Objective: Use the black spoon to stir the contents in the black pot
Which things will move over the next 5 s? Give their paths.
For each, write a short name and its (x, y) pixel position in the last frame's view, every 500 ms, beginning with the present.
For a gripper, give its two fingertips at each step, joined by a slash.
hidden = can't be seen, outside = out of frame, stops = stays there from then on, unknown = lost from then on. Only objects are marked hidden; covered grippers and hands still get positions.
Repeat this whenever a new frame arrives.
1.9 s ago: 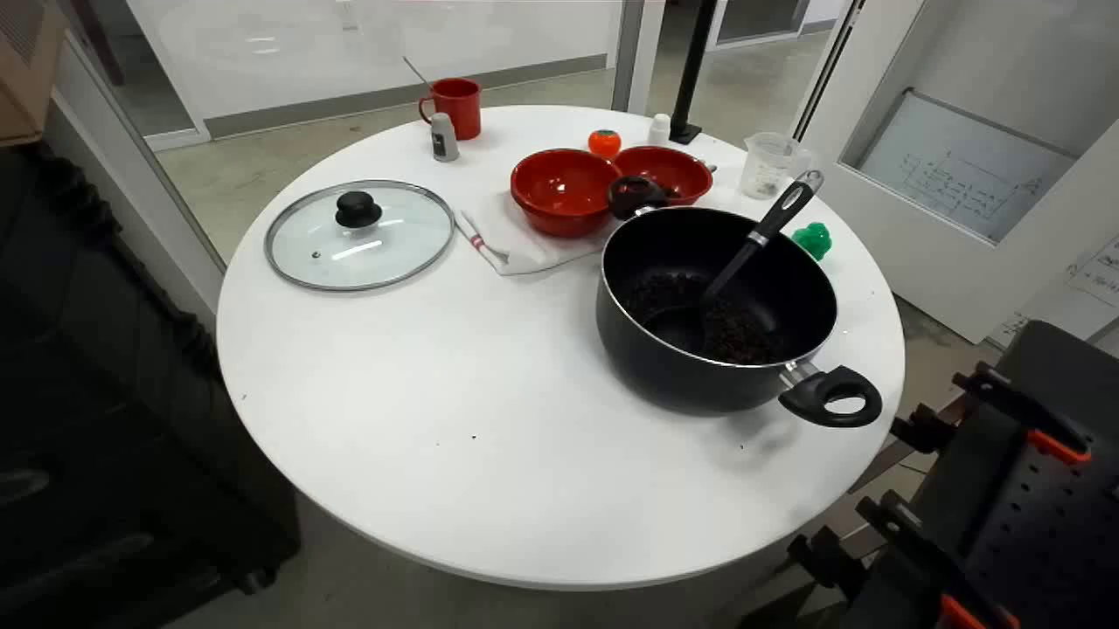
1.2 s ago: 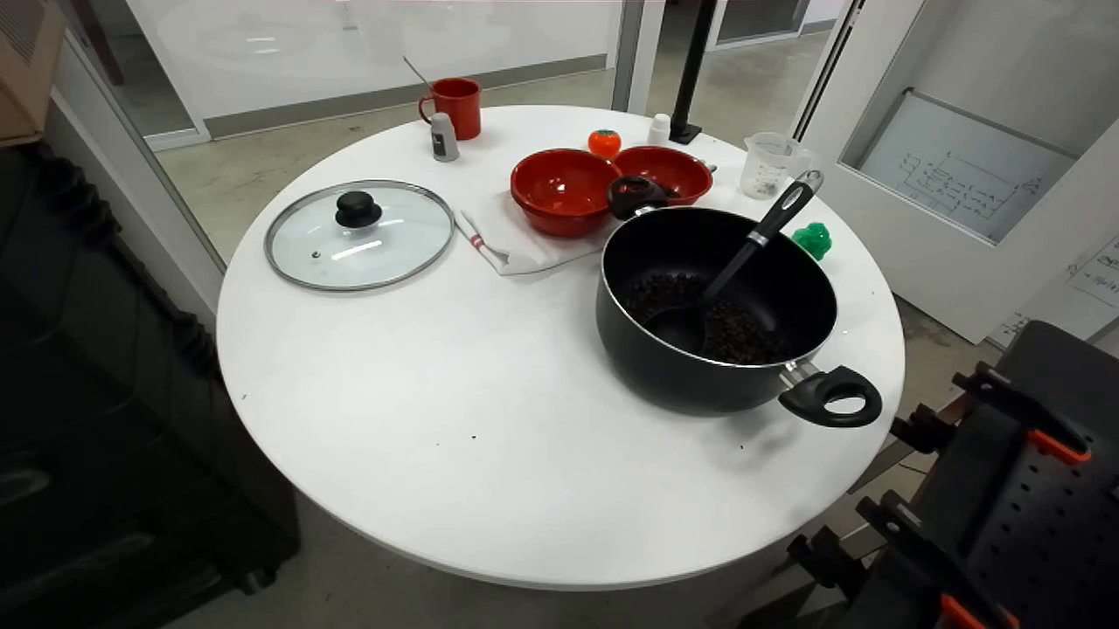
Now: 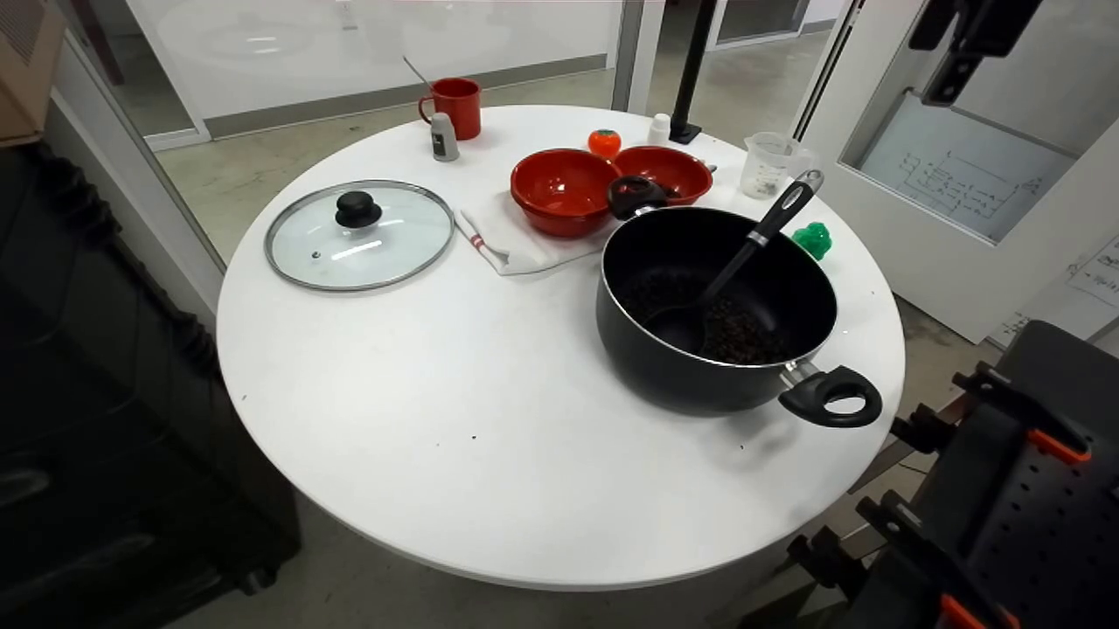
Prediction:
gripper: (920, 46)/(932, 100) (921, 46)/(950, 103) (913, 17)/(969, 81) (863, 68)/(935, 124) (843, 124)/(918, 169) (819, 134)/(891, 174) (817, 143)/(890, 182) (786, 147)/(859, 178) (772, 170)/(842, 193) (779, 198)/(825, 212) (789, 202)/(813, 209)

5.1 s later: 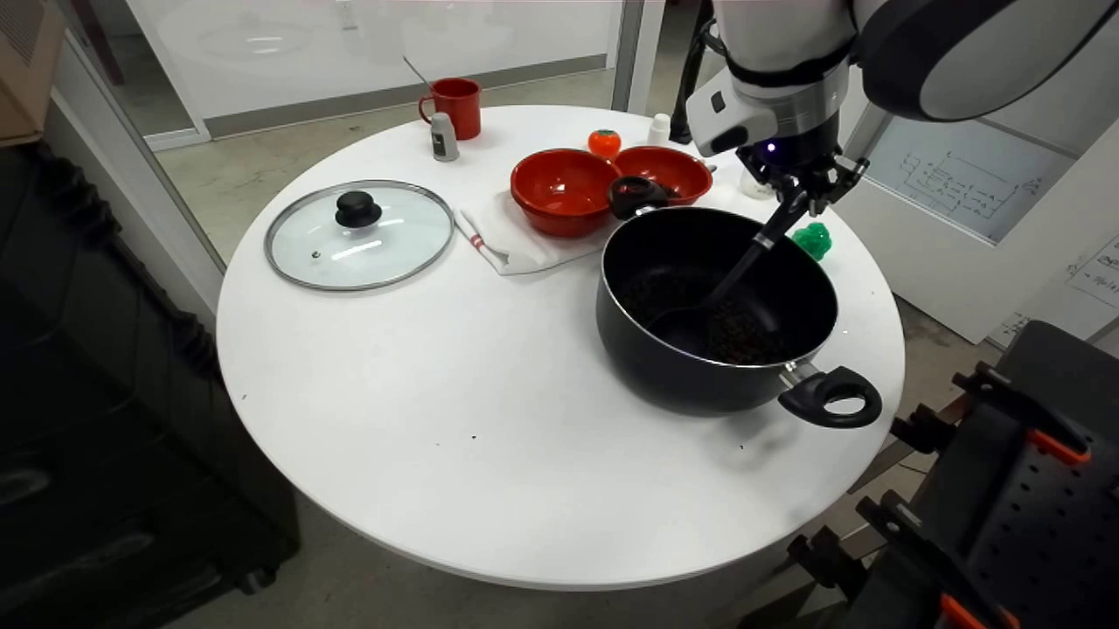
black spoon: (734, 273) (745, 254) (756, 235) (790, 234) (792, 226) (756, 220) (733, 228) (709, 236) (744, 247) (784, 229) (768, 201)
gripper: (789, 202)/(813, 209) (810, 176)/(835, 184) (833, 117)/(860, 124) (849, 98)/(881, 101) (860, 76)/(892, 78) (831, 80)/(858, 90) (807, 88)/(831, 103) (785, 106)/(810, 121) (818, 119)/(848, 130) (869, 99)/(898, 110) (856, 82)/(881, 96)

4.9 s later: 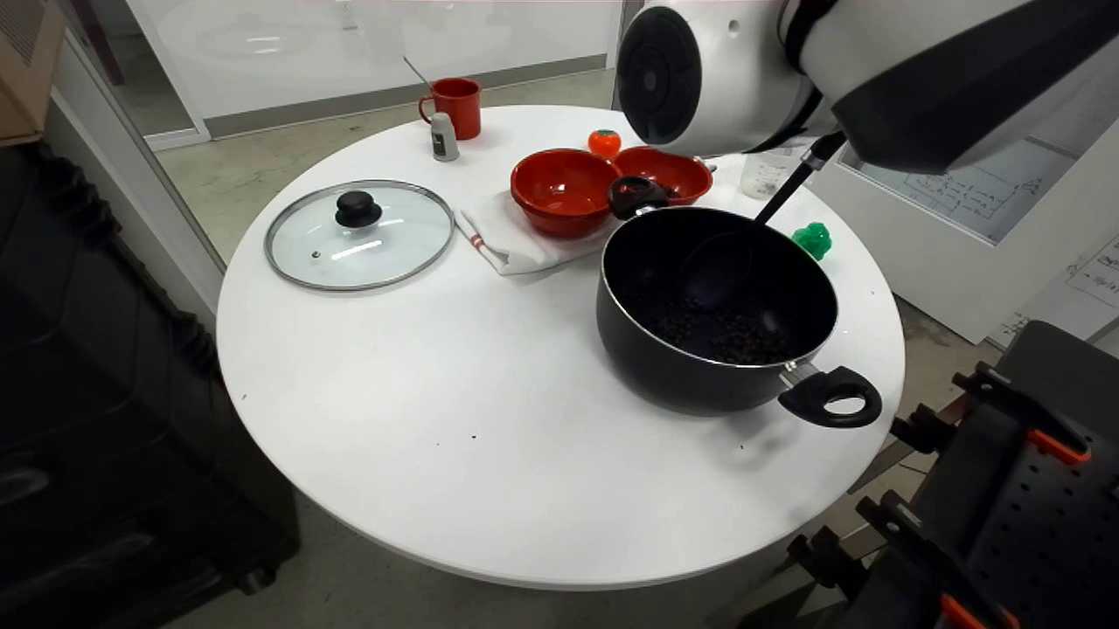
black spoon: (775, 201) (724, 201) (742, 216) (766, 231) (783, 233) (780, 200) (735, 217) (739, 251) (794, 242) (805, 206) (773, 198)
gripper: (862, 82)/(888, 96) (811, 86)/(835, 102) (793, 103)/(817, 119) (833, 132)/(862, 145) (882, 111)/(910, 125) (875, 83)/(900, 99) (824, 99)/(848, 117) (815, 122)/(841, 139) (886, 107)/(916, 121) (920, 74)/(948, 89) (875, 73)/(901, 89)

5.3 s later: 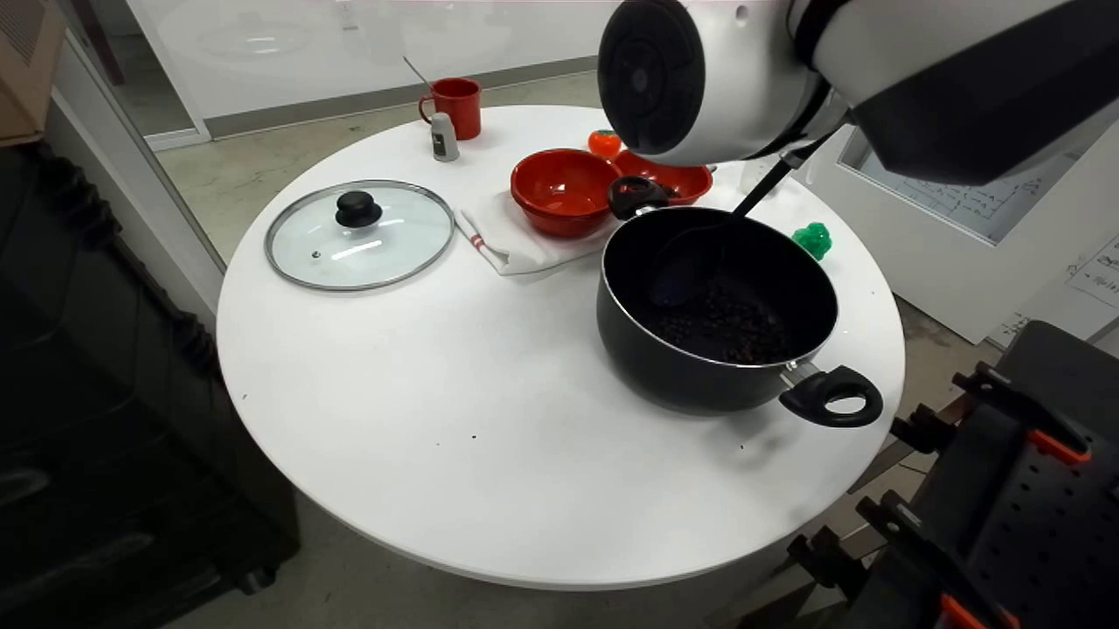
black spoon: (750, 197) (722, 209) (729, 159) (746, 122) (766, 149) (759, 232) (754, 261) (754, 264) (750, 266) (744, 266) (738, 267)
gripper: (845, 78)/(870, 95) (816, 96)/(840, 114) (825, 42)/(850, 58) (848, 2)/(874, 13) (863, 22)/(891, 30) (836, 111)/(864, 118) (830, 141)/(857, 147) (823, 158)/(850, 161) (815, 177)/(840, 180) (803, 192)/(826, 196) (798, 196)/(830, 203)

